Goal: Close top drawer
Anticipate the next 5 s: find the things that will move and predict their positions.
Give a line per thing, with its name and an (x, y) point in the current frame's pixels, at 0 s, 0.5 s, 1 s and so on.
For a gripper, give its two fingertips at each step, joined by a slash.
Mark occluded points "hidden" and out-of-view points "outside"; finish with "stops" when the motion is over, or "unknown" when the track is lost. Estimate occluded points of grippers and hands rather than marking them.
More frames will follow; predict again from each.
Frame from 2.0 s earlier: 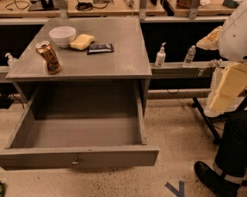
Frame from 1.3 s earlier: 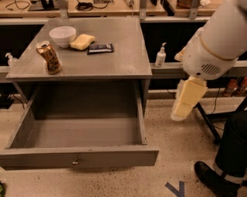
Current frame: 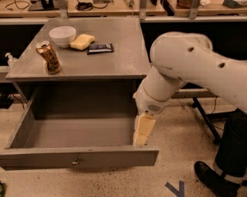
grey top drawer: (80, 125) (80, 125) (80, 125) (80, 125) (81, 123) (81, 121) (82, 116) (83, 113) (83, 112) (83, 111) (83, 110)
robot gripper with yellow fingers: (139, 146)/(136, 143) (120, 162)/(118, 159) (110, 162)/(108, 158) (104, 157)/(102, 154) (104, 155)/(102, 152) (104, 152)/(103, 149) (105, 140)/(104, 137) (107, 132)/(106, 130) (108, 130)/(106, 128) (107, 125)/(106, 123) (109, 120)/(107, 117)

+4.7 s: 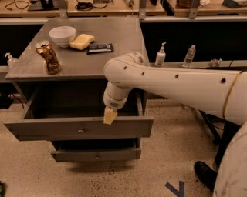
grey top drawer: (83, 110) (83, 110) (83, 110) (83, 110) (83, 110) (83, 110) (83, 110) (83, 110) (83, 110) (83, 108) (85, 104)
robot gripper with yellow fingers: (107, 124)/(106, 121) (110, 118)/(108, 116) (112, 113)/(109, 110) (104, 123)/(102, 120) (99, 131)/(98, 128) (96, 137)/(95, 134) (93, 144)/(92, 140) (89, 156)/(88, 153) (90, 158)/(89, 155) (93, 155)/(92, 152) (96, 145)/(94, 143)

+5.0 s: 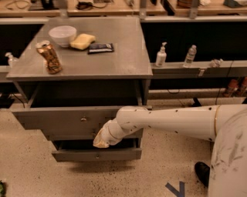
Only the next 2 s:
grey top drawer: (85, 104) (85, 102) (85, 100) (85, 99) (86, 98)
robot gripper with yellow fingers: (96, 145)/(94, 143) (96, 133)/(95, 131) (97, 127)/(96, 125) stops

